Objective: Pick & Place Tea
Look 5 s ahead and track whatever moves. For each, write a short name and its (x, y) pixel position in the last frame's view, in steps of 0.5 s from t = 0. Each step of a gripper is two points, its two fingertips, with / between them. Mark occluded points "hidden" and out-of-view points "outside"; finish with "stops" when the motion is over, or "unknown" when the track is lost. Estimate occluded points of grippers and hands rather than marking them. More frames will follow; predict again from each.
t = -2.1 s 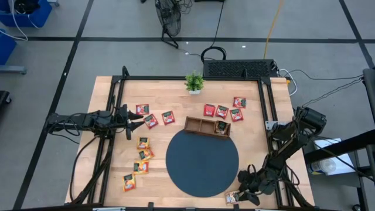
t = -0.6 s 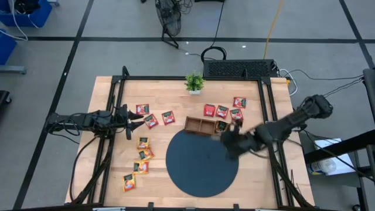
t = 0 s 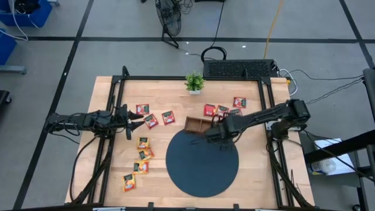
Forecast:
robot's right gripper: (227, 132)/(227, 132) (226, 130)/(226, 130) (222, 131)/(222, 131) (223, 135)/(223, 128) (224, 122)/(227, 116) (223, 118)/(227, 113) (232, 106)/(237, 102) (228, 105)/(231, 101) (221, 114)/(223, 111) (205, 102)/(206, 100) (200, 109)/(200, 109)

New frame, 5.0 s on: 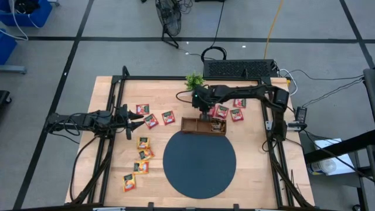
beige tea packet: (217, 127) (217, 133) (217, 135) stops
wooden compartment box: (203, 127) (204, 132) (203, 135) stops
round blue mat: (199, 164) (200, 168) (200, 171) stops
robot's right gripper: (200, 109)/(200, 109) (201, 124)/(201, 124) (202, 119)/(202, 119) (201, 120)/(201, 120) (205, 129)/(205, 129) (210, 110)/(210, 110) (235, 101)/(238, 98) (241, 105)/(247, 102) (237, 102)/(244, 100) stops

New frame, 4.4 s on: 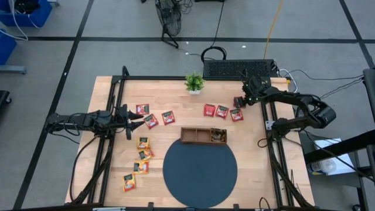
red tea packet: (240, 103) (239, 101) (239, 100) hidden hidden hidden hidden (231, 94) (218, 101) (202, 121) (202, 128)
robot's right gripper: (238, 102)/(244, 100) (239, 102)/(246, 102) (234, 97)/(240, 96) (226, 94)/(231, 89) (228, 99)/(234, 95) (229, 103)/(235, 99) (233, 102)/(236, 100) (233, 101)/(234, 101) (217, 107)/(217, 107) (202, 128)/(202, 128) (203, 135)/(203, 135)

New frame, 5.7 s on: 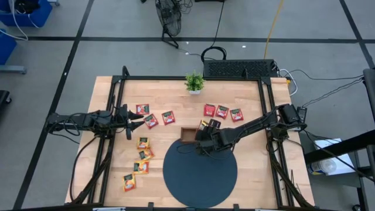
red tea packet: (203, 126) (204, 129) hidden (203, 133) stops
robot's right gripper: (201, 137)/(204, 130) (200, 143)/(202, 136) (199, 136)/(200, 129) (201, 126)/(203, 120) (201, 133)/(201, 127) (201, 137)/(202, 130) (201, 136)/(202, 130) (202, 139)/(202, 133) (201, 136)/(201, 132) stops

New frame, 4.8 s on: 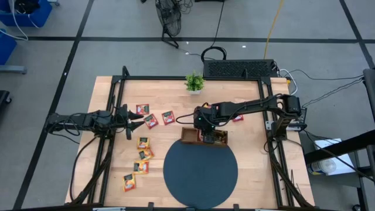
robot's left gripper: (144, 117)/(145, 122) (144, 117)/(145, 122) (144, 117)/(145, 122) (144, 117)/(145, 122) (144, 117)/(145, 122) (144, 117)/(145, 122) (144, 117)/(145, 122) (144, 117)/(145, 122) (144, 117)/(145, 122) (145, 116)/(146, 121) (143, 110)/(144, 114)
robot's right gripper: (201, 135)/(200, 130) (201, 136)/(200, 131) (200, 131)/(200, 126) (201, 132)/(201, 128) (201, 137)/(201, 132) (201, 137)/(201, 132) (203, 137)/(203, 134) (201, 134)/(201, 134) (195, 130)/(195, 130) (214, 118)/(214, 118) (227, 116)/(227, 116)

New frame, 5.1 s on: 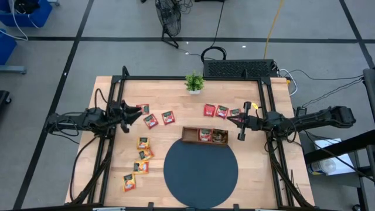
robot's left gripper: (143, 108)/(143, 112) (144, 109)/(144, 113) (182, 127)/(182, 127) (201, 134)/(201, 134) (201, 137)/(201, 137) (203, 136)/(203, 136) (202, 140)/(202, 140) (202, 133)/(202, 133) (198, 134)/(199, 134) (200, 130)/(200, 131) (200, 130)/(200, 132)

